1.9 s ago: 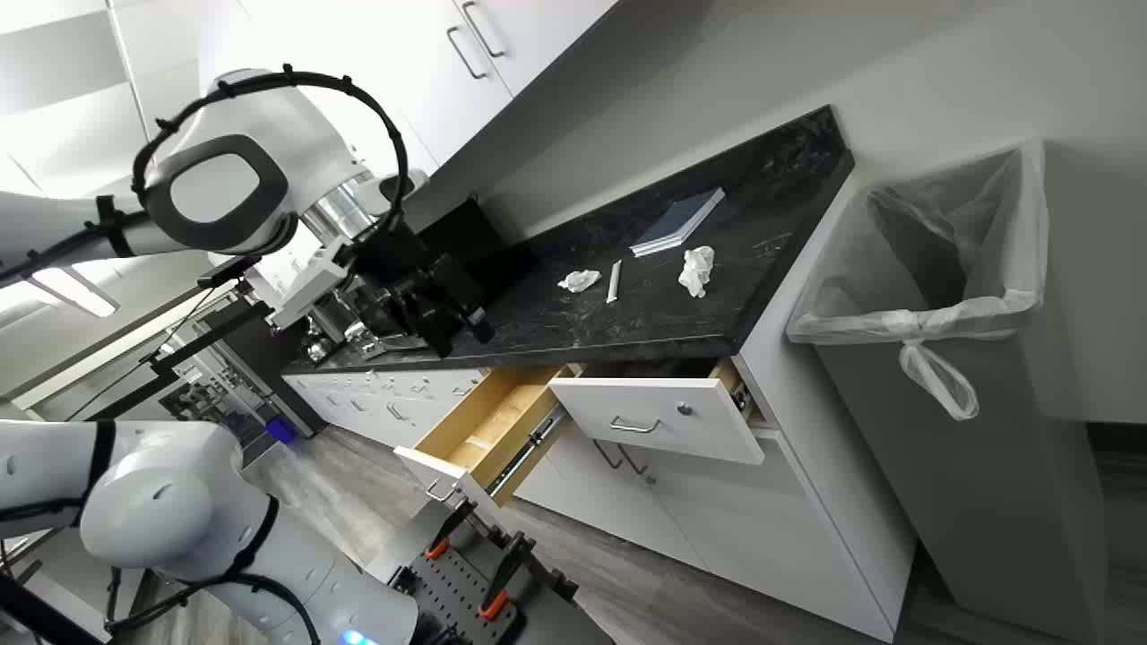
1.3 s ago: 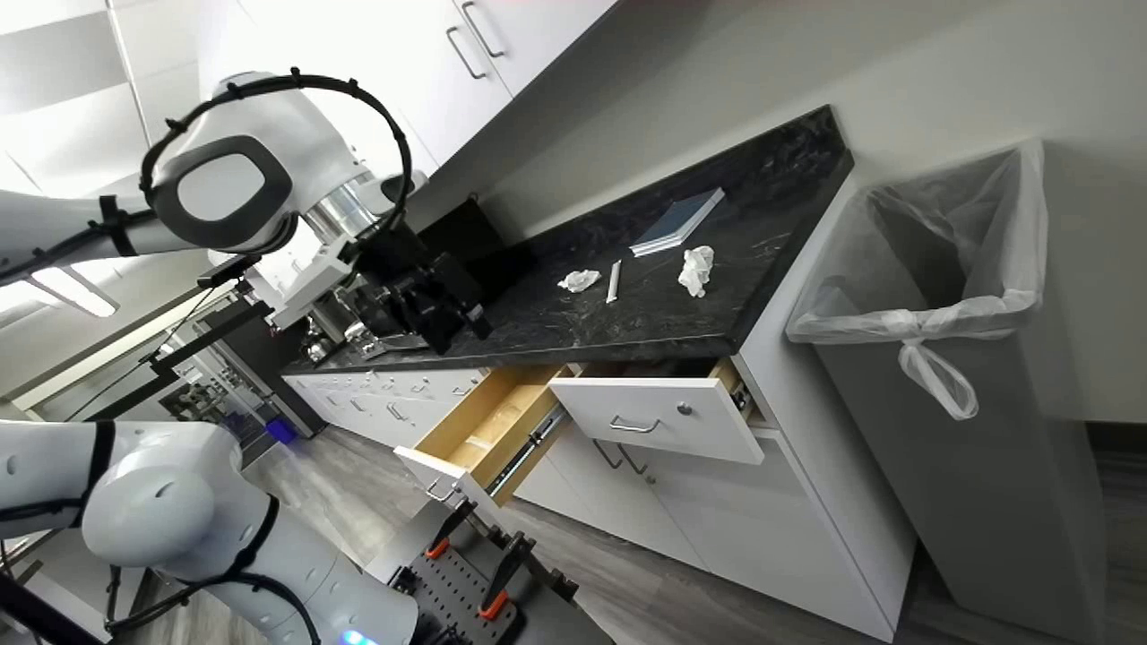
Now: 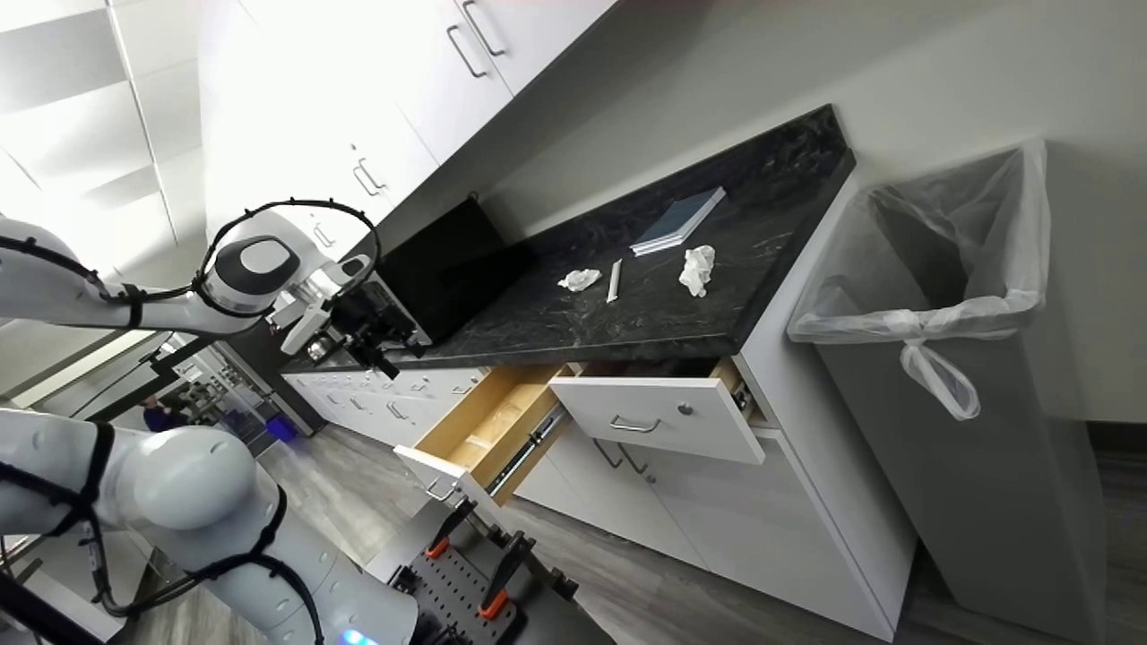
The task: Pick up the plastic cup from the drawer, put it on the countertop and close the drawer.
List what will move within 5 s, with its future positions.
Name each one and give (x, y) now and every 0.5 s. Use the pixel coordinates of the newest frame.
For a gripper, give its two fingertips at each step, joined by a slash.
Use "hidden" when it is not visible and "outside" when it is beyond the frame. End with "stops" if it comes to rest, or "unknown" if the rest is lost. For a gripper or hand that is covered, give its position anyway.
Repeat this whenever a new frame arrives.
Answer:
clear plastic cup: (513, 423) (513, 423) (513, 423) (513, 423) (513, 423) (513, 423) (513, 423) (513, 423) (514, 423) (508, 417) (462, 379)
gripper: (423, 355)/(398, 374) (428, 354)/(405, 374) (447, 369)/(434, 391) (456, 374)/(444, 395) (462, 386)/(456, 409) (490, 399)/(484, 421) (508, 403)/(502, 424) (508, 402)/(509, 420) (511, 407)/(512, 414) (503, 409)/(503, 410) (453, 376)/(453, 377)

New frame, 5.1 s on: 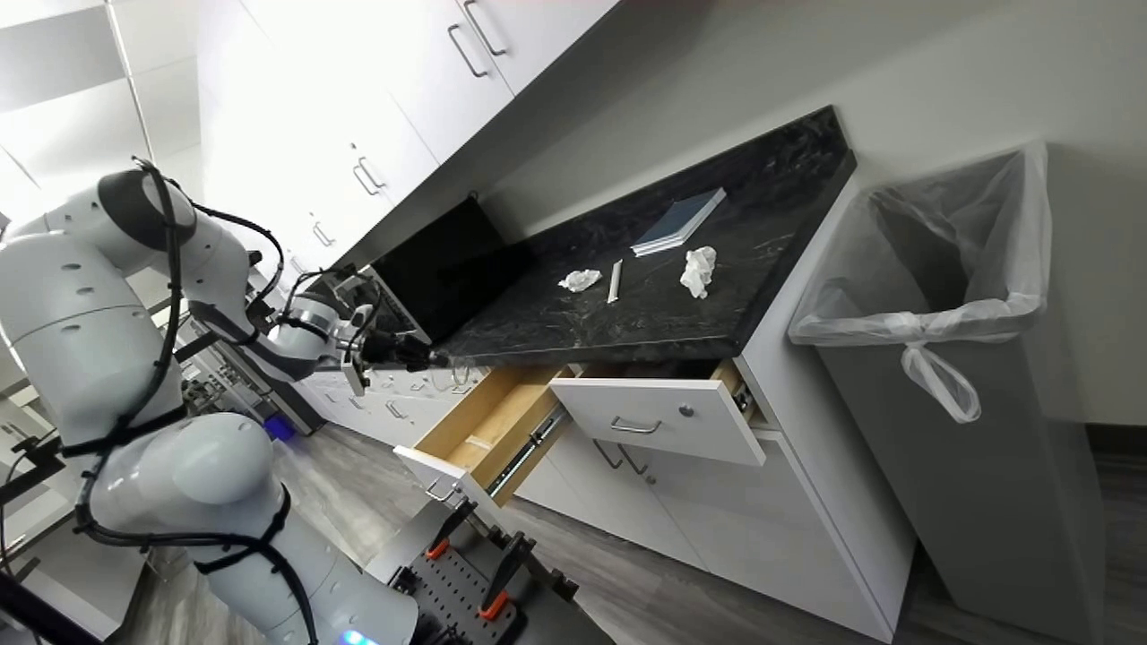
clear plastic cup: (455, 373) (462, 299) (467, 294) (508, 272) (534, 285) (553, 285) stops
gripper: (447, 365)/(447, 366) (454, 289)/(454, 290) (458, 287)/(458, 288) (500, 264)/(501, 265) (527, 280)/(527, 281) (521, 268)/(522, 277) (473, 258)/(477, 276) (426, 282)/(425, 308) (428, 287)/(426, 312) (402, 360)/(391, 388) (398, 402)/(385, 439)

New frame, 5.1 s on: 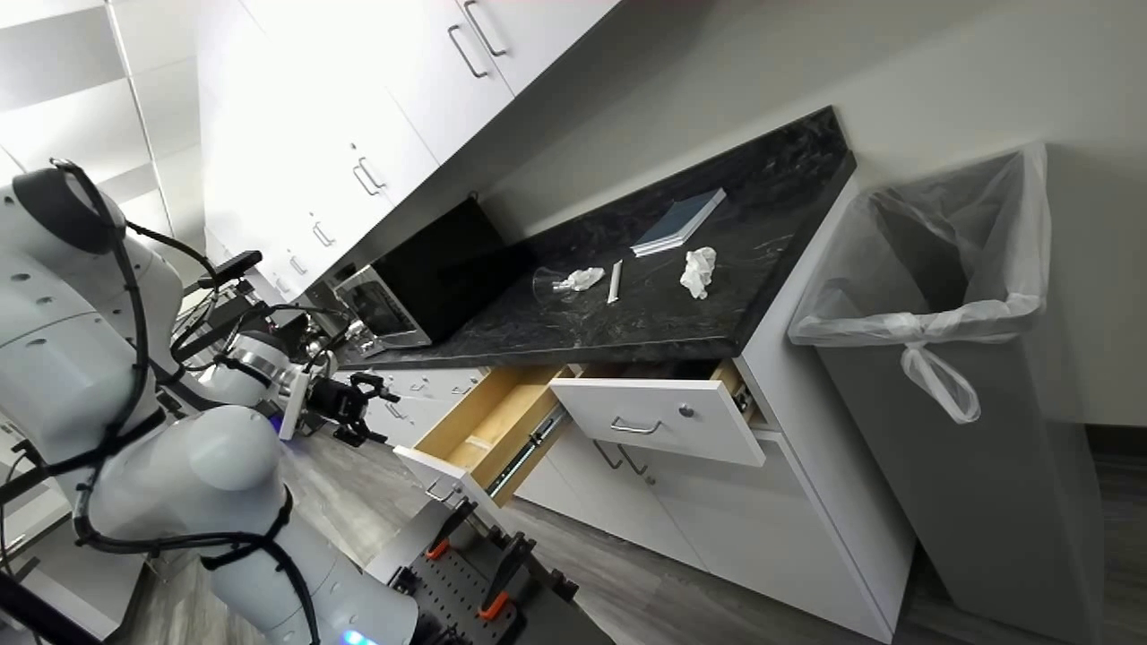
wooden drawer with white front: (487, 441) (487, 441) (487, 441) (487, 441) (487, 441) (492, 437) (496, 434) (503, 427) (520, 413) (535, 402) (541, 398)
gripper: (398, 402)/(385, 439) (385, 420)/(371, 461) (368, 443)/(352, 487) (381, 453)/(370, 479) (396, 474)/(395, 477) (397, 478)/(397, 478) (416, 467)/(416, 467) (437, 454)/(437, 454) (460, 427)/(460, 427) (490, 409)/(490, 409) (488, 404)/(489, 404)

